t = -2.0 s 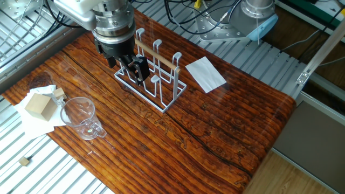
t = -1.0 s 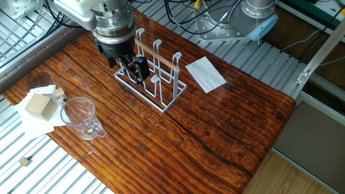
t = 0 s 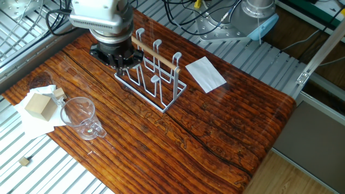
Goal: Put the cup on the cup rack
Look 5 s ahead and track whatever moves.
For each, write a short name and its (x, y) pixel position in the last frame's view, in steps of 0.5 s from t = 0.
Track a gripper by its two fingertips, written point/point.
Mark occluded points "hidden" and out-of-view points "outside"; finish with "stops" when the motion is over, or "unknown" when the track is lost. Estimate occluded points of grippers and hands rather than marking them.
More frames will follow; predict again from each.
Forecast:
gripper: (121, 71)/(120, 71) (120, 70)/(120, 70) (116, 73)/(116, 74) (108, 79)/(108, 79) (106, 82)/(106, 82) (105, 82)/(104, 82) (103, 81)/(103, 82) (100, 81)/(100, 81) (98, 81)/(98, 81) (98, 82)/(98, 82) (98, 86)/(98, 86)

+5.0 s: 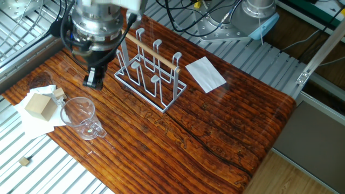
gripper: (98, 86)/(98, 86) (107, 100)/(107, 100) (116, 110)/(116, 111) (113, 112)/(113, 112) (105, 112)/(104, 112) (103, 108)/(103, 109) (105, 106)/(105, 106) (105, 105)/(104, 106) (100, 105)/(100, 105) (94, 102)/(94, 102) (96, 102)/(95, 103)

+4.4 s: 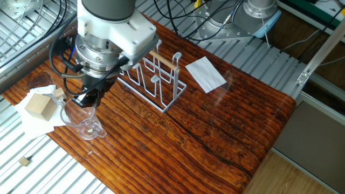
gripper: (96, 103)/(96, 103) (94, 102)/(94, 102) (100, 105)/(100, 105) (99, 114)/(99, 115) (101, 120)/(91, 128) (99, 126)/(90, 134) (98, 129)/(88, 137) (99, 130)/(90, 138) (100, 131)/(92, 139) (101, 129)/(92, 137) (101, 127)/(93, 135)

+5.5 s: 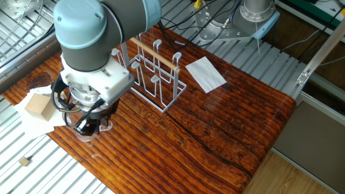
gripper: (106, 124)/(97, 132) (107, 122)/(98, 131) (106, 121)/(97, 130) (108, 118)/(97, 130) (108, 118)/(101, 130) (106, 115)/(100, 128) (106, 114)/(102, 127) (107, 114)/(104, 127) (108, 112)/(105, 124) (108, 109)/(105, 121) (107, 107)/(104, 119)

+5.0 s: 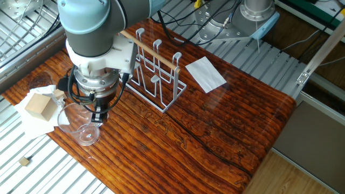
clear plastic cup with handle: (80, 124) (80, 124) (80, 124) (80, 124) (80, 124) (81, 124) (82, 124) (84, 123) (88, 123) (91, 122) (99, 123)
gripper: (107, 107)/(104, 119) (106, 108)/(103, 120) (104, 110)/(102, 122) (103, 112)/(101, 124) (104, 114)/(101, 127) (105, 116)/(102, 128) (104, 124)/(104, 124) (104, 126)/(104, 127) (107, 127)/(107, 127) (109, 127)/(109, 128) (112, 130)/(112, 131)

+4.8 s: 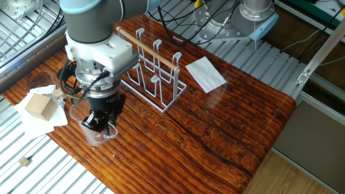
clear plastic cup with handle: (92, 122) (108, 124) (125, 126) (135, 127) (146, 123) (156, 120) (162, 119) (168, 117) (170, 113) (174, 108) (181, 103)
gripper: (110, 129)/(110, 129) (118, 131)/(118, 131) (131, 133)/(131, 133) (141, 134)/(141, 134) (151, 131)/(150, 131) (157, 127)/(156, 127) (162, 125)/(162, 126) (167, 125)/(166, 126) (169, 121)/(169, 121) (172, 114)/(171, 114) (178, 109)/(178, 110)

